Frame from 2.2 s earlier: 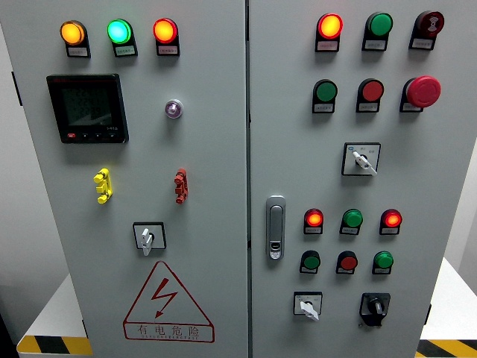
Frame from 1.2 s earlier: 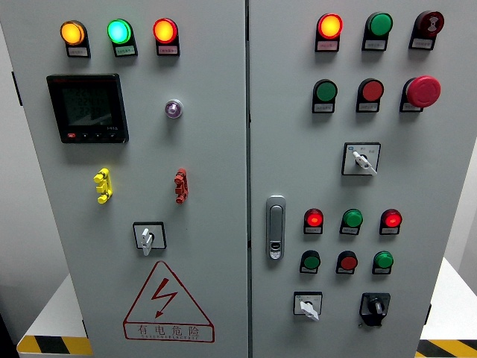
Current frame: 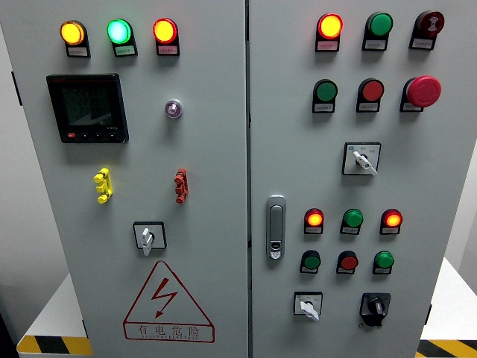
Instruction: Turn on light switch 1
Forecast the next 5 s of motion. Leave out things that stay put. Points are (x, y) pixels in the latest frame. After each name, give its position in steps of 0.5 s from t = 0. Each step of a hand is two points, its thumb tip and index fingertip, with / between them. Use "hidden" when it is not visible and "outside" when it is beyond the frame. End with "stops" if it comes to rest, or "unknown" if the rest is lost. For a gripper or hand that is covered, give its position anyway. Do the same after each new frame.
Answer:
grey robot hand: outside outside outside outside (131, 335)/(140, 316) (147, 290)/(143, 282) (150, 267)/(144, 265) (146, 251)/(140, 254) (148, 248)/(138, 250) (148, 244)/(136, 247) (150, 244)/(138, 249)

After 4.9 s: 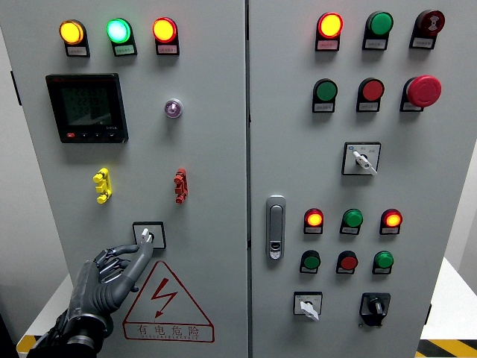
grey robot hand: (148, 244)/(137, 248) (153, 244)/(141, 249) (153, 242)/(141, 248) (153, 240)/(140, 247) (153, 238)/(140, 246) (154, 237)/(140, 246) (155, 236)/(141, 247) (155, 235)/(140, 246) stops

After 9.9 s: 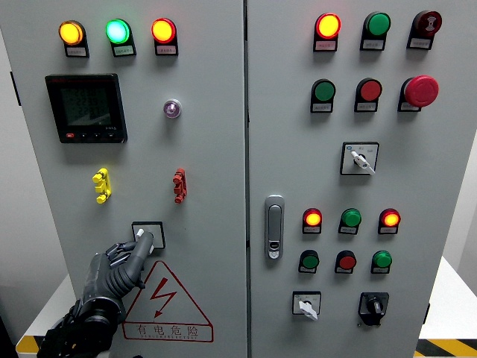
grey robot hand: (148, 234)/(140, 245) (147, 234)/(140, 247) (145, 234)/(140, 247) (144, 233)/(139, 248) (146, 233)/(139, 248) (157, 231)/(139, 246) (158, 232)/(141, 249) (159, 242)/(143, 258) (163, 270)/(149, 282) (172, 318)/(161, 323) outside

